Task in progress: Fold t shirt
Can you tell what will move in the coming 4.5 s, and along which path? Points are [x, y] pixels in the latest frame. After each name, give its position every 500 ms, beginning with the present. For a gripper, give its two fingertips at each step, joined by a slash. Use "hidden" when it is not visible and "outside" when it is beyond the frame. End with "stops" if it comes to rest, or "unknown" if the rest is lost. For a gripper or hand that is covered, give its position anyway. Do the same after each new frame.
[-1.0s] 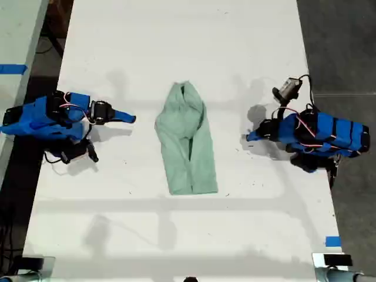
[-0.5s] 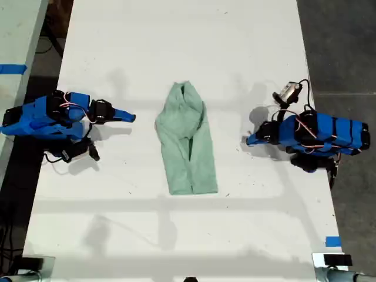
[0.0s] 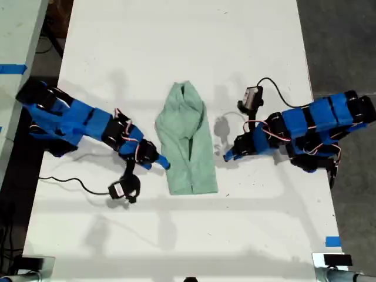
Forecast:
light green t-shirt: [186, 140] [186, 140] [185, 140] [184, 139] [186, 127] [188, 115] stops
robot's left gripper: [161, 168]/[150, 168] [173, 192]/[162, 191] [180, 189]/[180, 189] [181, 189]/[181, 189] [189, 131]/[189, 132] [183, 89]/[180, 91] [174, 84]/[162, 91] [120, 89]/[120, 89] [128, 137]/[128, 137] [133, 121]/[129, 126]
robot's right gripper: [230, 156]/[235, 156] [214, 179]/[221, 178] [215, 183]/[224, 182] [203, 190]/[205, 189] [188, 130]/[189, 130] [198, 91]/[200, 92] [218, 85]/[235, 92] [243, 108]/[244, 108] [245, 143]/[246, 143] [252, 150]/[252, 150]

